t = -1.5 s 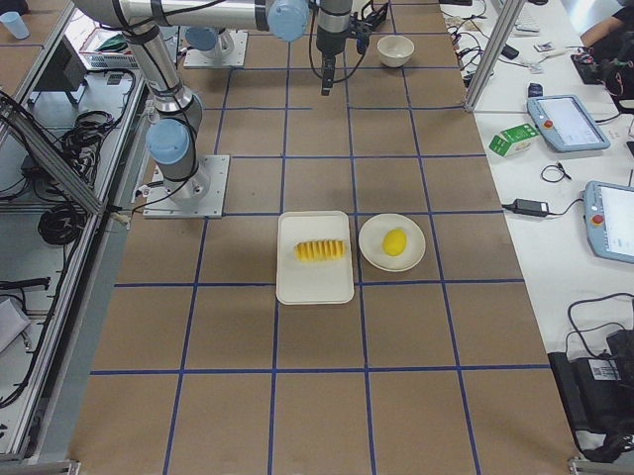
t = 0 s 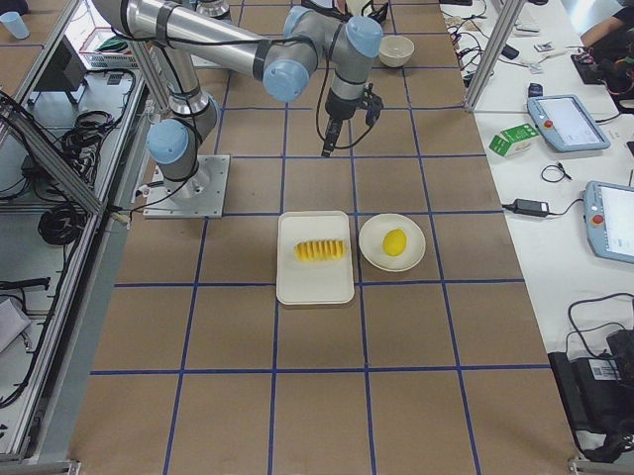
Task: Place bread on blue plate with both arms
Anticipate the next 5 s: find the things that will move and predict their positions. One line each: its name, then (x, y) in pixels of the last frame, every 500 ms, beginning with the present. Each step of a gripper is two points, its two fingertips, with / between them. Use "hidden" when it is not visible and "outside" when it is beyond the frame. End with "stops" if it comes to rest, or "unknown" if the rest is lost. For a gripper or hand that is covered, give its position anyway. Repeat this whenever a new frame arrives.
yellow ridged bread: (320, 250) (320, 250) (320, 250) (321, 249) (323, 248) (324, 246) (334, 224) (346, 197) (349, 147) (348, 124) (346, 113)
robot's left gripper: outside outside outside outside outside outside outside outside outside (331, 1)/(331, 1) (342, 33)/(342, 33)
robot's right gripper: (331, 133)/(325, 154) (335, 177)/(330, 201) (336, 216)/(334, 241) (332, 234)/(330, 259) (328, 237)/(326, 260) (329, 246)/(329, 252) (343, 224)/(343, 229) (358, 176)/(357, 179) (359, 135)/(358, 138) (358, 124)/(357, 126) (356, 114)/(355, 116)

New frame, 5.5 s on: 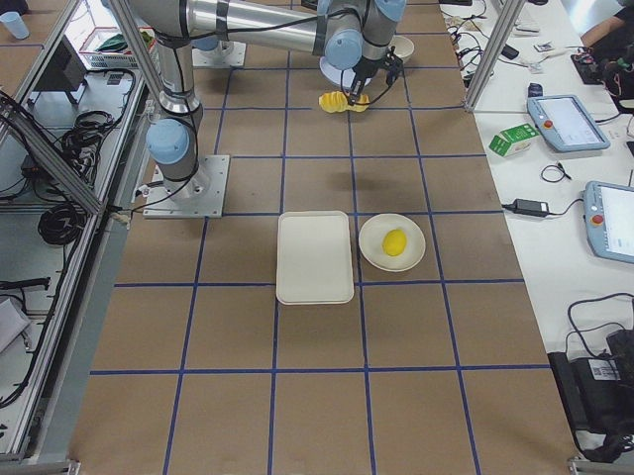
blue plate: (342, 67) (340, 90) (340, 99) stops
robot's left gripper: (349, 61)/(349, 61) (345, 80)/(345, 80) (354, 60)/(356, 66) (352, 11)/(351, 22) outside outside outside stops
robot's right gripper: (351, 100)/(350, 102) (355, 89)/(354, 91) (359, 88)/(359, 91) (357, 93)/(356, 95) (346, 96)/(346, 98) (342, 96)/(341, 102) (348, 80)/(346, 97) (351, 73)/(348, 91) (361, 81)/(357, 99) (353, 77)/(347, 96) (348, 69)/(343, 89)

